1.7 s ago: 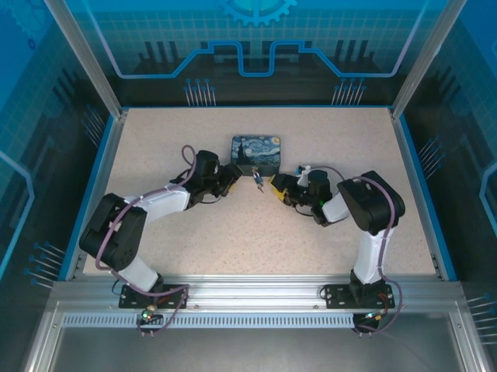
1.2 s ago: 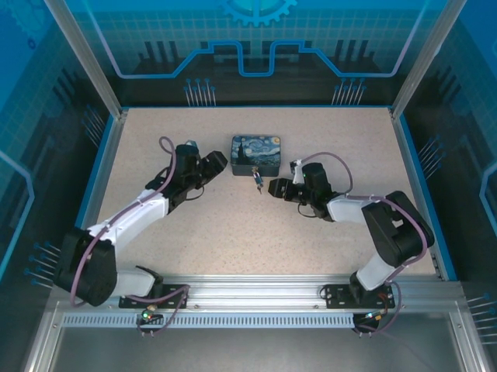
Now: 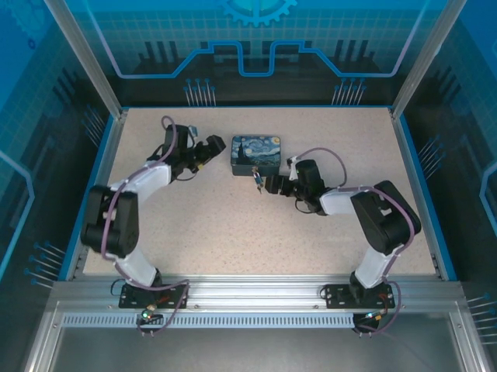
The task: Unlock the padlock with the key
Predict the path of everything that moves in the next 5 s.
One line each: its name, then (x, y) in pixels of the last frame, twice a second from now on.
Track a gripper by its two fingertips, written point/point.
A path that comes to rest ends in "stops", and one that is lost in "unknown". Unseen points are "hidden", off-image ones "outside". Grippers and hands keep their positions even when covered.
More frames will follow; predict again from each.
blue padlock with keys: (258, 181) (259, 181) (260, 181) (263, 184) (264, 184) (264, 184) (263, 184) (262, 185) (262, 184) (264, 181) (269, 179)
robot's left gripper: (206, 160)/(222, 147) (225, 156)/(239, 143) (234, 158)/(246, 145) (235, 176)/(248, 163) (221, 165)/(235, 153) (247, 147)/(262, 138) (250, 152)/(265, 143) stops
robot's right gripper: (267, 182)/(284, 183) (267, 148)/(286, 152) (262, 148)/(280, 153) (257, 147)/(274, 151) (278, 147)/(294, 153) (273, 185)/(280, 190) (267, 183)/(271, 186) (265, 183)/(267, 185) (265, 183)/(265, 183) (269, 181)/(269, 181) (272, 178)/(272, 178)

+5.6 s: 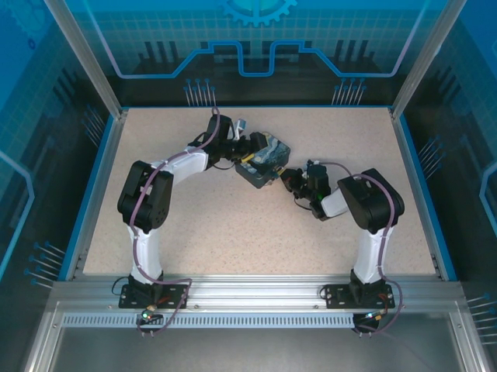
blue padlock with keys: (274, 176) (279, 176) (280, 175) (282, 173) (288, 172) (298, 168) (291, 185) (284, 205) (285, 215) stops
robot's left gripper: (252, 156)/(267, 146) (252, 156)/(267, 146) (255, 157)/(271, 149) (261, 158)/(278, 151) (261, 157)/(277, 150) (256, 155)/(273, 147) (233, 141)/(250, 133) (218, 156)/(234, 148) (214, 160)/(232, 152) (189, 157)/(210, 150) (157, 185)/(184, 181)
robot's right gripper: (281, 174)/(281, 174) (288, 175)/(288, 175) (286, 173)/(286, 173) (286, 173)/(286, 173) (296, 170)/(296, 170) (301, 167)/(301, 167) (299, 174)/(299, 174) (280, 209)/(280, 209) (286, 209)/(291, 211) (308, 185)/(322, 187) (339, 181)/(366, 186)

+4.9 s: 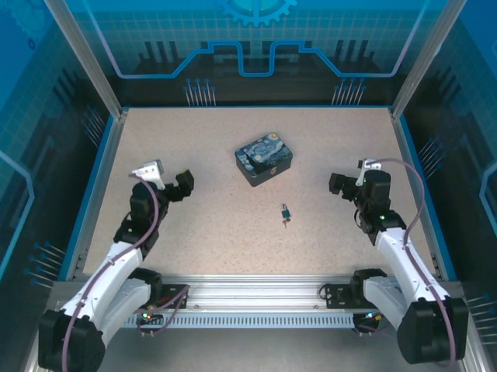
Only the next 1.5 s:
robot's left gripper: (159, 176)/(185, 171) (158, 187)/(185, 184) (162, 177)/(188, 177) (164, 172)/(189, 172)
robot's right gripper: (337, 176)/(365, 181) (335, 180)/(361, 183) (325, 176)/(351, 175) (324, 175)/(350, 172)

